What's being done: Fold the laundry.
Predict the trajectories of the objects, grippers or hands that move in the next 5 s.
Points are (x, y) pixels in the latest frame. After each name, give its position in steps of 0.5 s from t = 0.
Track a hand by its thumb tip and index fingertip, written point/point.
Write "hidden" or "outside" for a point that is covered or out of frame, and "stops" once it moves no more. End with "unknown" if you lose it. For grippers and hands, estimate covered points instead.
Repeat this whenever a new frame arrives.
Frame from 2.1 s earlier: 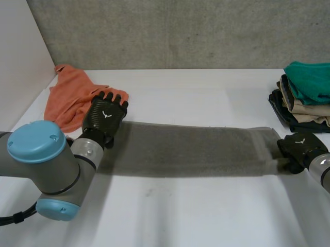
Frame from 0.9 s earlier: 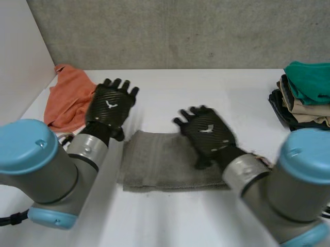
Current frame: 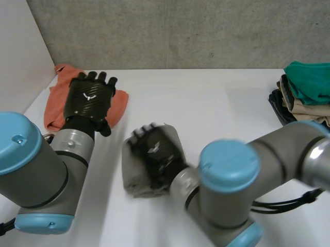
gray towel: (153, 161) (158, 164) (158, 164) (159, 158) (191, 130) (267, 60) (307, 54) (311, 75) (309, 78) stops
left robot hand: (106, 134)/(113, 79) (135, 187)/(144, 138) (147, 147)/(172, 96) (157, 153)/(190, 99) (154, 149)/(188, 93) (148, 142)/(178, 85) (151, 146)/(180, 90) (154, 149)/(184, 92) (152, 140)/(180, 82) (126, 130)/(147, 81) (86, 122)/(94, 92)
right robot hand: (155, 186)/(129, 143) (181, 174)/(172, 136) (182, 172)/(161, 127) (169, 176)/(152, 143) (197, 139)/(185, 112) outside outside outside outside outside (246, 151)/(232, 105)

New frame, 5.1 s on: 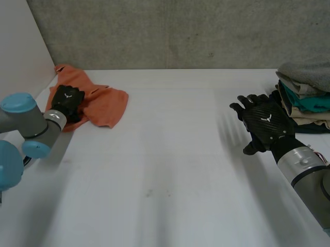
orange towel: (82, 101) (82, 101) (82, 101) (82, 101) (92, 104) (139, 122) (168, 134) (168, 134) (166, 133) (173, 109) (180, 80)
left robot hand: (77, 120)/(83, 94) (114, 105)/(117, 86) (134, 100)/(138, 83) (95, 127)/(110, 102) (107, 122)/(119, 100) (150, 125)/(166, 84) (147, 119)/(166, 77) (136, 122)/(149, 99) (124, 115)/(137, 96) (108, 86)/(117, 67) (93, 56)/(98, 37)
right robot hand: (246, 151)/(232, 105) (246, 154)/(232, 109) (246, 157)/(231, 112) (246, 159)/(231, 114) (248, 160)/(232, 115) (256, 155)/(243, 111) (262, 170)/(246, 125) (262, 185)/(246, 147) (262, 167)/(249, 139) (271, 116)/(262, 90) (281, 59)/(276, 33)

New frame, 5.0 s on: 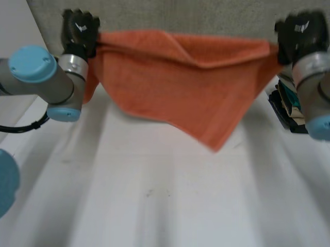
orange towel: (180, 80) (173, 116) (167, 146) (166, 147) (166, 147) (166, 147) (167, 147) (169, 146) (166, 135) (164, 43) (173, 94)
left robot hand: (93, 54)/(97, 35) (107, 122)/(117, 89) (117, 152)/(132, 118) (119, 146)/(135, 122) (118, 146)/(133, 126) (119, 150)/(134, 128) (119, 153)/(134, 127) (112, 148)/(126, 127) (78, 163)/(96, 138) outside outside
right robot hand: (282, 61)/(277, 34) (260, 78)/(254, 54) (255, 118)/(244, 91) (256, 135)/(244, 108) (257, 138)/(243, 111) (261, 141)/(247, 114) (273, 145)/(257, 118) (280, 151)/(261, 124) (303, 148)/(275, 127) (298, 6)/(290, 0) outside

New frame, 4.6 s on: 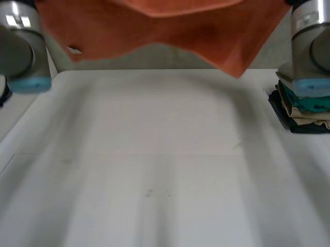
orange towel: (165, 26) (175, 116) (179, 143) (168, 66) (167, 85) (175, 161) (179, 135) (178, 140) (177, 140) (176, 143) (175, 147)
left robot hand: outside (54, 182)/(73, 154) (63, 141)/(76, 117) (51, 64)/(57, 48) (42, 104)/(54, 85) (49, 182)/(68, 154) (81, 119)/(88, 99) (100, 130)/(112, 93) (95, 141)/(104, 97) (108, 139)/(117, 92) (120, 136)/(130, 87)
right robot hand: outside (309, 190)/(281, 165) (291, 143)/(273, 121) (282, 58)/(276, 38) (299, 101)/(283, 78) (316, 195)/(285, 168) (277, 122)/(269, 104) (274, 134)/(262, 95) (282, 167)/(270, 133) (257, 165)/(244, 127) (232, 163)/(218, 122)

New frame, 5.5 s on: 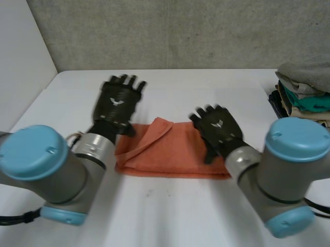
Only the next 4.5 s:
orange towel: (174, 150) (172, 151) (170, 152) (168, 153) (168, 154) (166, 153) (163, 148) (172, 133) (263, 11) (316, 63)
left robot hand: (132, 134)/(143, 83) (136, 138)/(146, 87) (139, 142)/(149, 91) (143, 146)/(152, 96) (157, 146)/(181, 92) (167, 145)/(204, 90) (164, 147)/(204, 93) (156, 142)/(195, 86) (144, 121)/(174, 62) (146, 127)/(175, 68)
right robot hand: (208, 161)/(192, 117) (204, 156)/(189, 110) (200, 150)/(187, 103) (196, 145)/(185, 97) (197, 157)/(181, 110) (196, 167)/(177, 123) (184, 166)/(167, 132) (194, 149)/(179, 123) (287, 12)/(278, 0) outside

